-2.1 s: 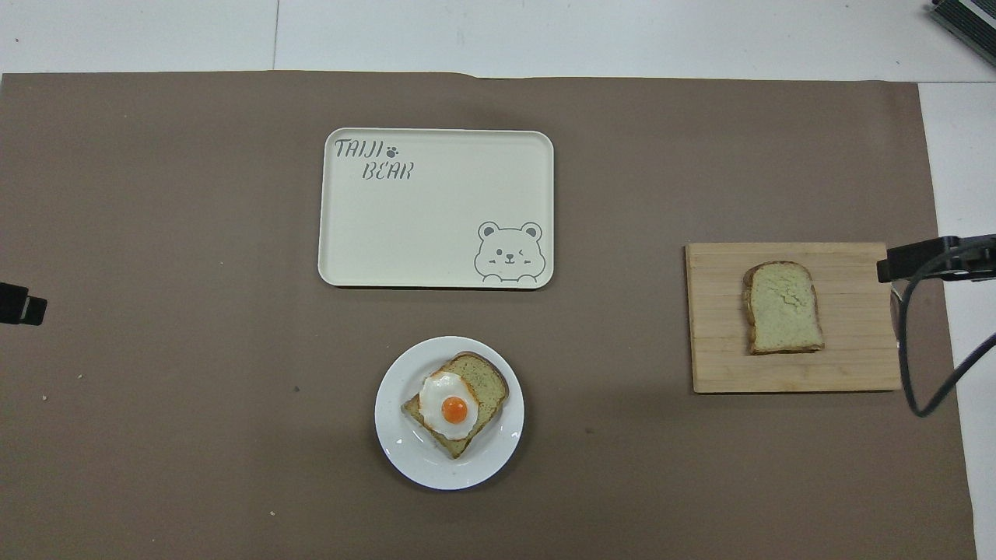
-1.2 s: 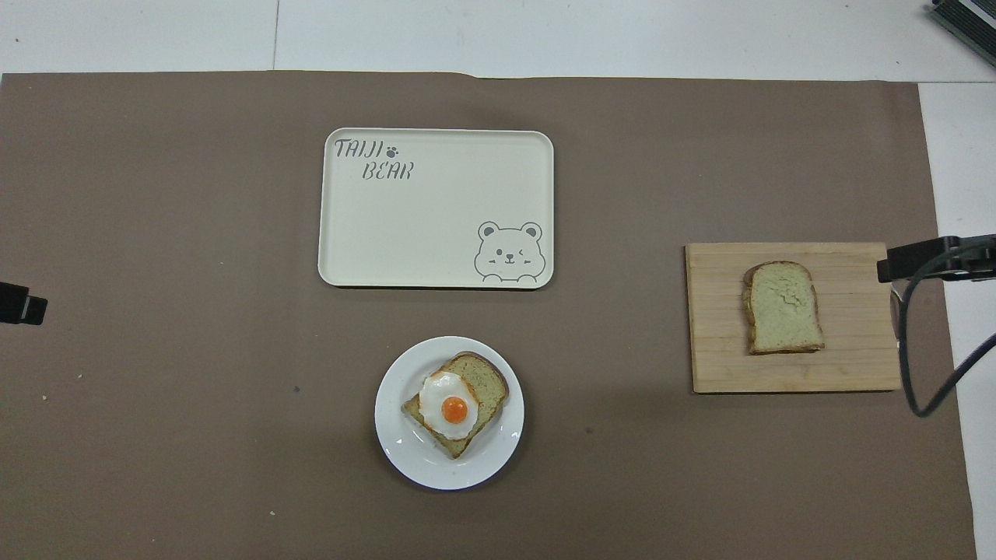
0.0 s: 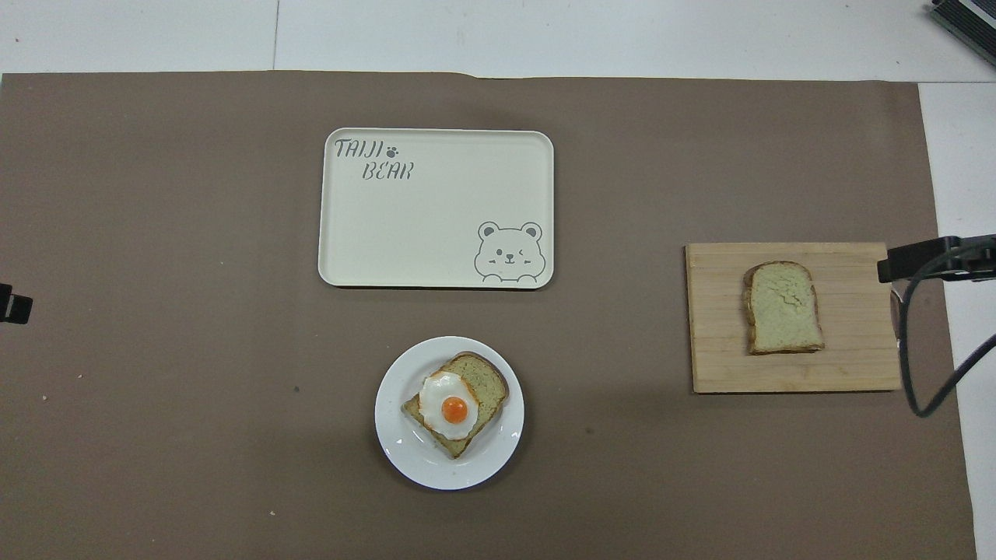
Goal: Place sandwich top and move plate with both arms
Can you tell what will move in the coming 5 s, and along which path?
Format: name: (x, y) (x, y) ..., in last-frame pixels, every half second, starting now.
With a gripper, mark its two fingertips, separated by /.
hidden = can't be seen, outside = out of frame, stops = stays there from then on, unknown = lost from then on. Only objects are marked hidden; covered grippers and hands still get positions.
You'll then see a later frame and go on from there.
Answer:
right gripper: (878, 271)/(887, 264) (878, 271)/(887, 264) (879, 271)/(888, 264) (882, 272)/(892, 265) (877, 284)/(886, 278) (842, 292)/(849, 286) (828, 290)/(835, 284) (814, 281)/(820, 273) (794, 274)/(799, 266) (783, 276)/(790, 269) (783, 277)/(788, 271)

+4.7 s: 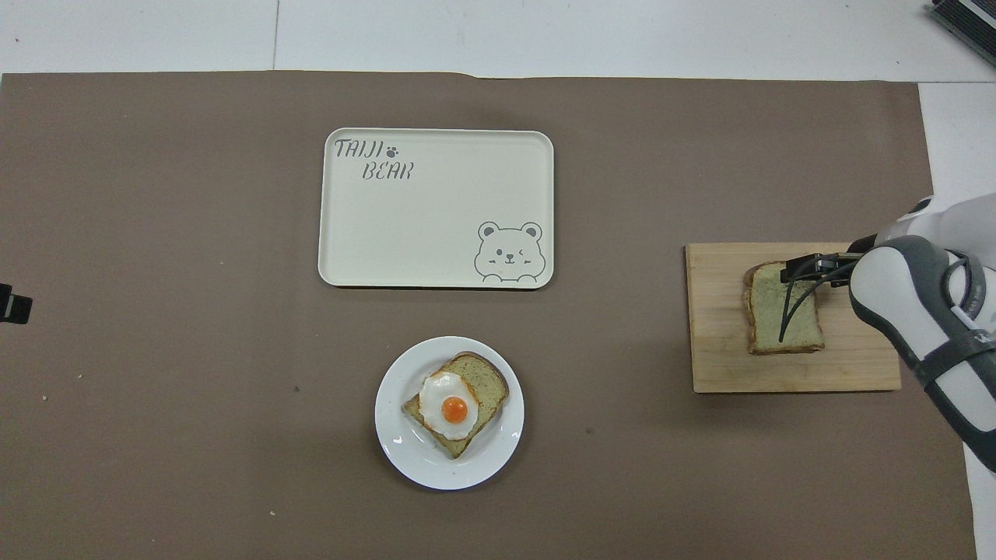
plain bread slice: (783, 308) (783, 308) (783, 308) (784, 303) (795, 303) (723, 328) (611, 356) (514, 371) (460, 395) (448, 401) (440, 406)
right gripper: (781, 277)/(787, 269) (784, 278)/(788, 272) (788, 278)/(790, 275) (799, 273)/(802, 270) (814, 273)/(817, 269) (742, 294)/(744, 290) (628, 319)/(627, 314) (533, 334)/(530, 329) (475, 357)/(472, 353) (457, 366)/(453, 361) (444, 371)/(441, 367)

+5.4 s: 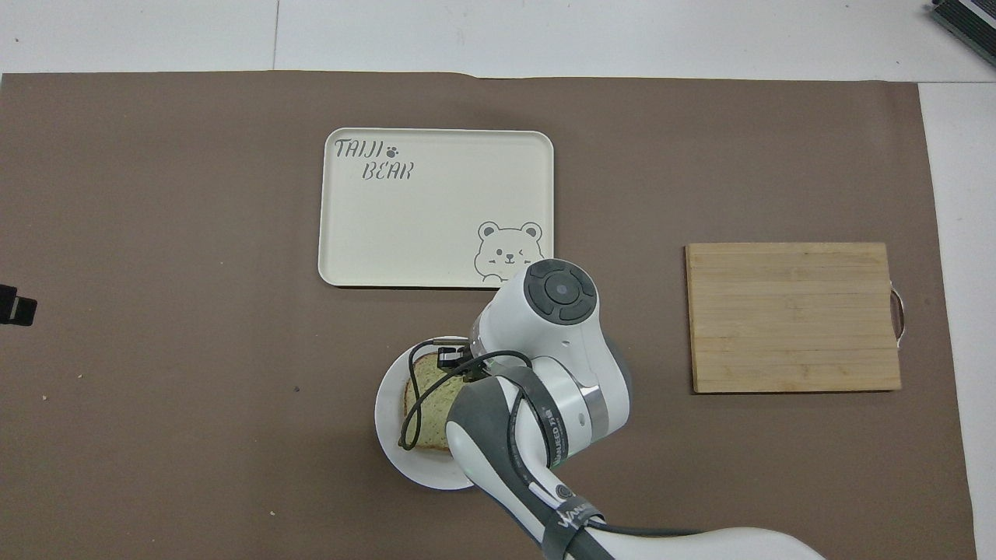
plain bread slice: (440, 403) (440, 403) (440, 403) (440, 403) (440, 403) (440, 403) (442, 412) (438, 388) (417, 299) (408, 229) (420, 203)
round white plate: (450, 412) (450, 412) (450, 412) (450, 412) (450, 412) (450, 412) (448, 410) (440, 377) (418, 293) (409, 226) (420, 199)
bread slice with fried egg: (456, 403) (456, 403) (456, 403) (456, 403) (456, 403) (456, 403) (457, 403) (451, 372) (429, 287) (418, 220) (428, 195)
left gripper: (36, 313)/(31, 313) (65, 319)/(58, 319) (170, 342)/(150, 339) (305, 400)/(285, 399) (344, 419)/(325, 417) (379, 425)/(364, 423) (394, 418)/(387, 417) (391, 383)/(390, 381) (370, 301)/(368, 299) (362, 234)/(359, 233) (375, 209)/(373, 207)
right gripper: (450, 369)/(445, 362) (446, 358)/(438, 352) (485, 302)/(480, 296) (600, 243)/(603, 237) (677, 231)/(682, 225) (739, 225)/(744, 219) (816, 238)/(824, 231) (870, 256)/(881, 248) (864, 260)/(873, 252) (857, 269)/(866, 261) (845, 286)/(853, 279)

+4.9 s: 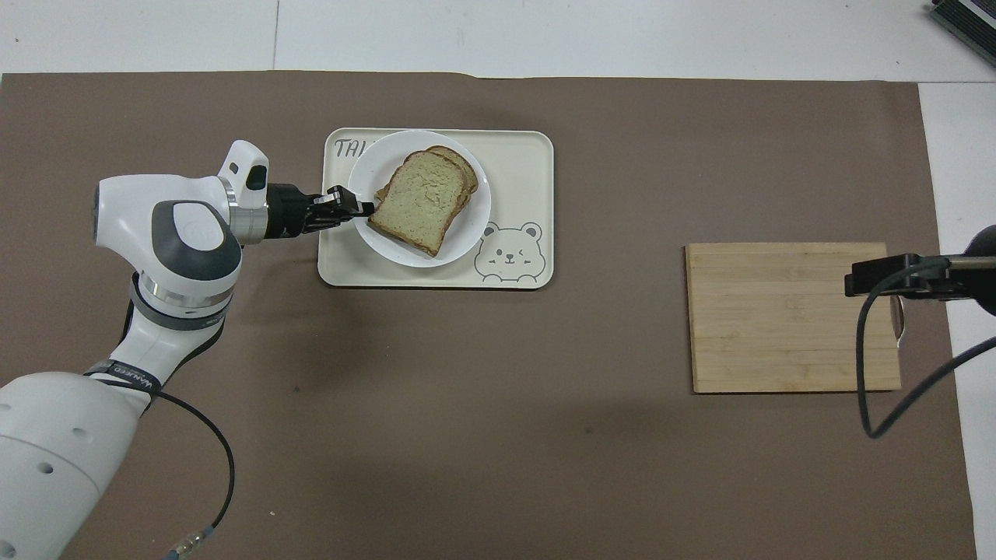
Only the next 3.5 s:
left gripper: (373, 208)/(372, 207) (366, 208)/(362, 205) (332, 201)/(323, 199) (262, 193)/(253, 193) (103, 174)/(91, 174) (64, 216)/(54, 216) (33, 268)/(27, 268) (28, 306)/(23, 306)
right gripper: (845, 286)/(853, 278) (847, 286)/(856, 279) (851, 285)/(861, 278) (851, 285)/(861, 278) (851, 285)/(861, 278) (852, 285)/(861, 278) (859, 285)/(868, 277) (865, 285)/(876, 277)

